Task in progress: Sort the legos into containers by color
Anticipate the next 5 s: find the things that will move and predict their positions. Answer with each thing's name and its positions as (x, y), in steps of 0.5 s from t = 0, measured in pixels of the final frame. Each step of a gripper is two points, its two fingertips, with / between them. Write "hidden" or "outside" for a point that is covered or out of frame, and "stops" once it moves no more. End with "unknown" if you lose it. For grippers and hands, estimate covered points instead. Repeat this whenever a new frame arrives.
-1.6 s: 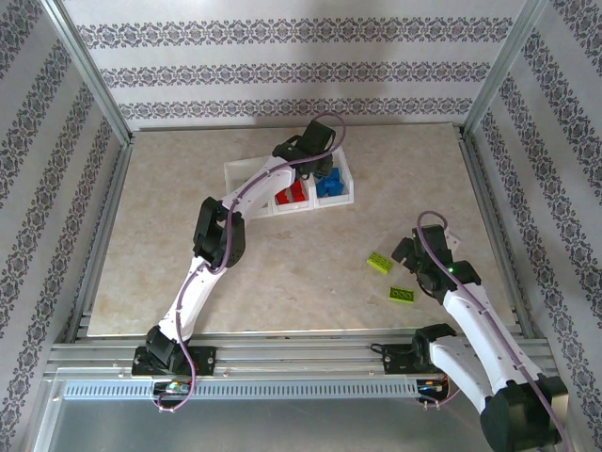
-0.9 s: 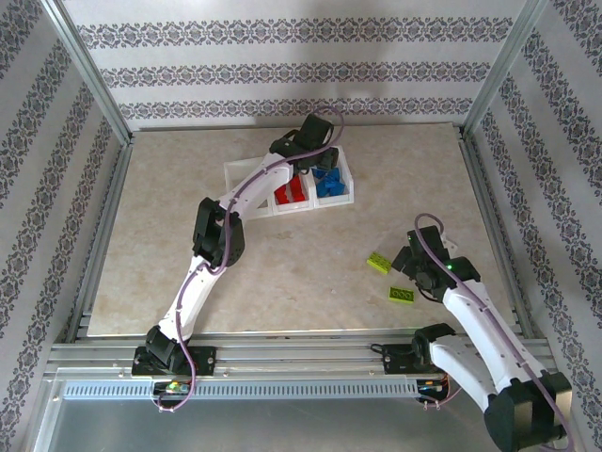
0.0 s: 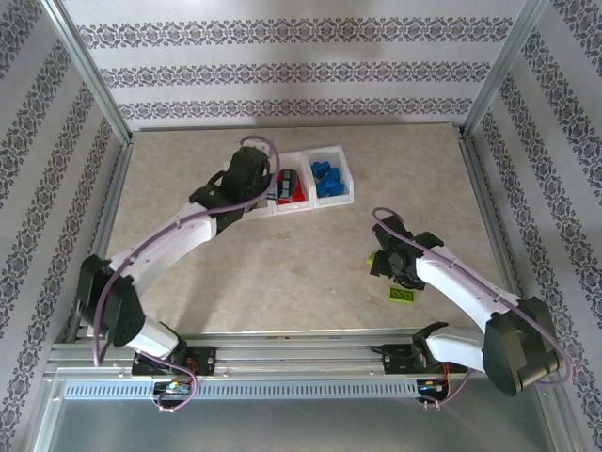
lime green lego brick: (379, 263) (379, 263) (380, 262) (382, 260) hidden hidden hidden hidden (241, 198) stops
robot's left gripper: (254, 172)/(289, 175) (224, 196)/(259, 197) (214, 212)/(249, 211) (213, 214)/(248, 212) (213, 215)/(248, 213) (203, 220)/(239, 215) (186, 236)/(219, 223) (188, 239)/(220, 226) stops
robot's right gripper: (382, 270)/(411, 279) (377, 273)/(405, 279) (374, 260)/(399, 265) (373, 257)/(390, 261) (370, 258)/(378, 260) (326, 224)/(334, 224) (265, 189)/(273, 187) (247, 189)/(257, 187) (241, 189)/(257, 185) (249, 190)/(270, 185) (314, 234)/(341, 234)

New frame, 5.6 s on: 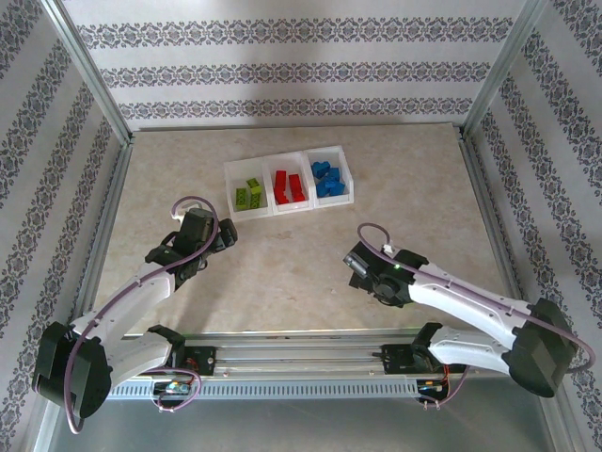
lime green lego brick: hidden hidden (402, 295) (402, 295) (398, 293) (393, 291) (390, 288) (381, 279) (346, 248) hidden (245, 191)
robot's right gripper: (362, 279)/(391, 292) (378, 291)/(404, 310) (383, 283)/(408, 305) (382, 280)/(406, 301) (380, 282)/(398, 295) (379, 282)/(399, 293) (380, 276)/(399, 288) (377, 271)/(386, 275) (342, 243)/(350, 245) (274, 195)/(283, 195) (245, 190)/(255, 189)

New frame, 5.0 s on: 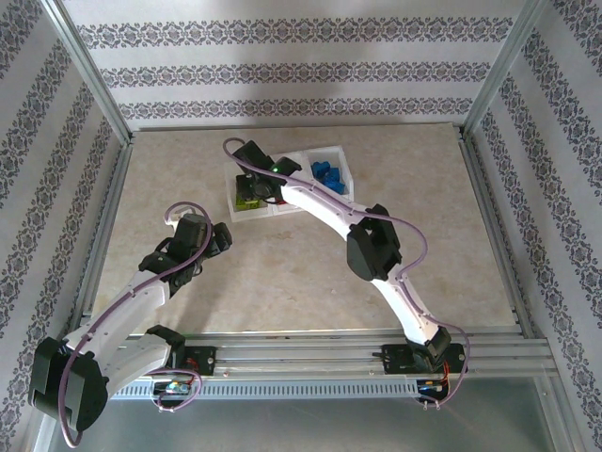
robot's left gripper: (189, 245)/(220, 232) (189, 245)/(220, 232) (189, 245)/(220, 232) (187, 244)/(219, 231) (183, 240)/(215, 227) (172, 231)/(206, 219) (150, 221)/(185, 208) (153, 215)/(189, 209) (171, 209)/(205, 208) (185, 214)/(217, 217) (178, 213)/(210, 213)
robot's right gripper: (245, 190)/(255, 189) (238, 189)/(251, 188) (237, 187)/(255, 184) (254, 172)/(280, 169) (319, 189)/(353, 191) (389, 206)/(424, 218) (421, 213)/(456, 228) (422, 209)/(458, 220) (415, 212)/(450, 221) (408, 216)/(443, 223) (405, 211)/(438, 218)

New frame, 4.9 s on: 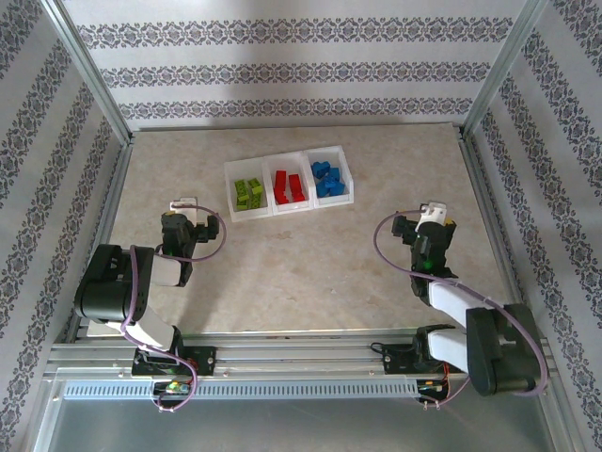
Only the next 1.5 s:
robot's right gripper: (406, 212)/(440, 219) (402, 209)/(435, 215) (391, 204)/(423, 205) (388, 202)/(420, 202)

